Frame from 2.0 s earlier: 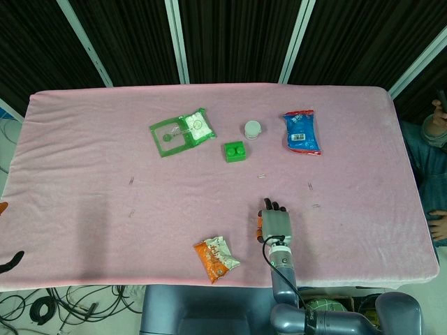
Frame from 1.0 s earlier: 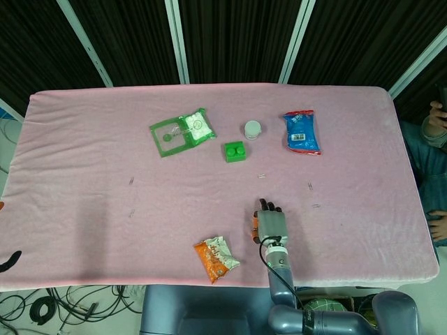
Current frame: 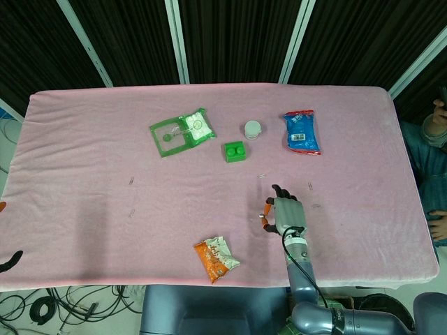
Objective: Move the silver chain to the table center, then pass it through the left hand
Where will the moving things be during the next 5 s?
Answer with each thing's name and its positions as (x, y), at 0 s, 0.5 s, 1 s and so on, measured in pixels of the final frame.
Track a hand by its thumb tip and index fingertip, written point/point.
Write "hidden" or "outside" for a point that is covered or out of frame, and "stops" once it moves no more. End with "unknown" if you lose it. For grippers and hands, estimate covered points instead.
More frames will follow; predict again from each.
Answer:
silver chain: (262, 216) (276, 209) (282, 192) (274, 179) (260, 172) (260, 173) (267, 171) (288, 172) (304, 179) (313, 182) (317, 184)
metal paper clip: (262, 176) (262, 176) (262, 176) (262, 176) (262, 176) (262, 176) (267, 175) (287, 176) (303, 183) (312, 186) (315, 187)
right robot hand: (263, 218)/(265, 214) (277, 211)/(279, 207) (282, 193)/(285, 189) (275, 179)/(278, 175) (260, 172)/(263, 168) (261, 173)/(262, 169) (268, 170)/(269, 166) (288, 172)/(291, 168) (306, 179)/(308, 176) (315, 182)/(317, 179) (319, 183)/(321, 180)

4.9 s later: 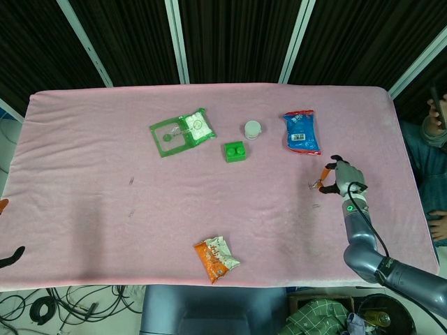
silver chain: (317, 184) (315, 186) (316, 186) (318, 195) (316, 201) (315, 202) (310, 198) (286, 193) (260, 193) (240, 195) (227, 197)
metal paper clip: (315, 187) (313, 188) (314, 188) (315, 198) (314, 203) (313, 204) (309, 201) (285, 195) (259, 195) (240, 198) (227, 199)
metal paper clip: (310, 186) (312, 186) (310, 186) (311, 194) (310, 200) (311, 202) (306, 198) (282, 193) (256, 193) (237, 195) (224, 197)
metal paper clip: (316, 206) (316, 206) (316, 206) (316, 206) (315, 205) (314, 205) (309, 201) (286, 195) (259, 195) (240, 198) (227, 199)
right robot hand: (319, 183)/(321, 180) (317, 185)/(320, 181) (318, 185)/(321, 182) (320, 195)/(323, 192) (320, 201)/(322, 198) (319, 202)/(321, 199) (314, 199)/(315, 195) (289, 193)/(291, 189) (261, 193)/(263, 189) (241, 195)/(243, 191) (228, 197)/(229, 193)

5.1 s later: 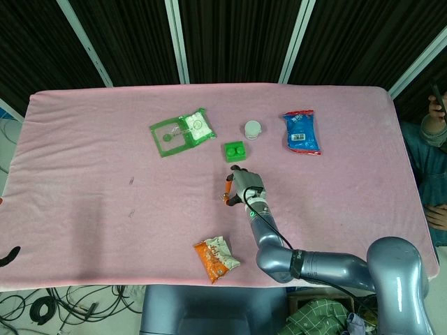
silver chain: (225, 197) (220, 198) (212, 202) (208, 209) stops
metal paper clip: (224, 200) (219, 200) (214, 201) hidden (221, 207) stops
metal paper clip: (222, 197) (217, 198) (212, 199) hidden (219, 205) stops
metal paper clip: (224, 200) (219, 200) (214, 201) hidden (219, 207) stops
left robot hand: (20, 247)/(1, 199) (19, 247)/(0, 200) (19, 247)/(0, 200) (19, 247)/(1, 200) (20, 247)/(3, 200) (34, 248)/(23, 200) (47, 248)/(40, 200) (55, 246)/(52, 200) (68, 240)/(67, 196) (93, 230)/(99, 196) (134, 205)/(143, 177)
right robot hand: (226, 197)/(227, 193) (221, 198)/(222, 193) (212, 200)/(213, 189) (215, 195)/(217, 162) (239, 180)/(242, 140) (316, 158)/(328, 113) (375, 182)/(392, 135) (390, 218)/(403, 170) (373, 248)/(382, 202) (365, 258)/(373, 213) (366, 257)/(375, 213)

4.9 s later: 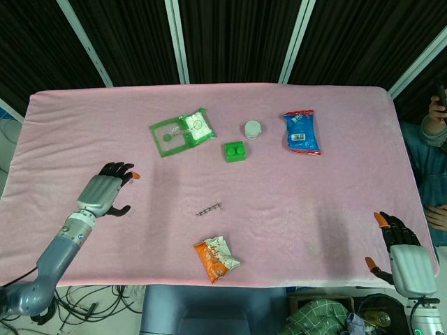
left robot hand: (129, 207)/(139, 177) (151, 197)/(159, 175) (174, 208)/(180, 189) (187, 220)/(193, 200) (192, 223)/(197, 207) (197, 220)/(201, 205) (200, 219)/(204, 203) (201, 217)/(205, 201) (199, 212)/(203, 197) (197, 210)/(199, 198) (196, 211)/(198, 203)
right robot hand: (366, 258)/(374, 213) (368, 256)/(378, 212) (371, 255)/(381, 211) (373, 254)/(384, 209) (374, 253)/(386, 209) (375, 253)/(387, 209) (375, 252)/(387, 208) stops

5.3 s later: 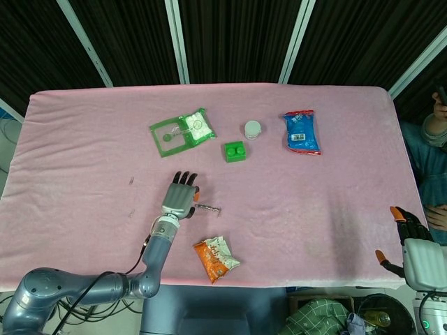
silver chain: (208, 207) (208, 207) (208, 208) (209, 208) (209, 208) (208, 208) (206, 205) (202, 201) (196, 194) (174, 187) (145, 191)
metal paper clip: (219, 212) (219, 212) (219, 212) (219, 212) (219, 213) (218, 213) (216, 211) (212, 207) (205, 201) (183, 194) (153, 198)
metal paper clip: (219, 210) (219, 210) (219, 210) (219, 211) (219, 211) (219, 212) (216, 209) (212, 206) (204, 200) (181, 194) (152, 198)
metal paper clip: (218, 210) (218, 210) (218, 210) (218, 211) (218, 211) (218, 212) (216, 209) (211, 206) (205, 199) (182, 194) (152, 198)
left robot hand: (193, 208)/(196, 202) (195, 208)/(197, 203) (197, 208)/(198, 204) (198, 209)/(198, 205) (198, 208)/(199, 205) (198, 207)/(199, 204) (195, 204)/(197, 201) (191, 199)/(193, 196) (185, 192)/(187, 188) (164, 185)/(166, 181) (135, 188)/(138, 185)

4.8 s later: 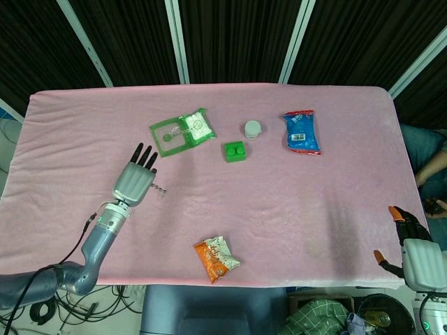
silver chain: (155, 186) (129, 198) (130, 203) (126, 206) (124, 205) (120, 192) (123, 177) (126, 175) (127, 174) (128, 176) (130, 176)
metal paper clip: (163, 194) (138, 204) (137, 209) (133, 212) (130, 210) (126, 197) (130, 182) (131, 180) (131, 179) (133, 180) (135, 181)
metal paper clip: (162, 194) (136, 204) (135, 210) (131, 212) (129, 211) (125, 198) (127, 182) (129, 181) (129, 180) (131, 181) (133, 181)
metal paper clip: (163, 193) (137, 204) (136, 209) (132, 211) (130, 210) (126, 197) (129, 182) (131, 180) (131, 179) (132, 180) (134, 181)
left robot hand: (145, 184)/(147, 180) (120, 194)/(123, 191) (122, 200)/(124, 197) (119, 202)/(122, 200) (117, 202)/(120, 199) (112, 189)/(115, 186) (116, 174)/(119, 171) (119, 173)/(122, 170) (120, 173)/(123, 170) (122, 174)/(125, 171) (124, 175)/(127, 172)

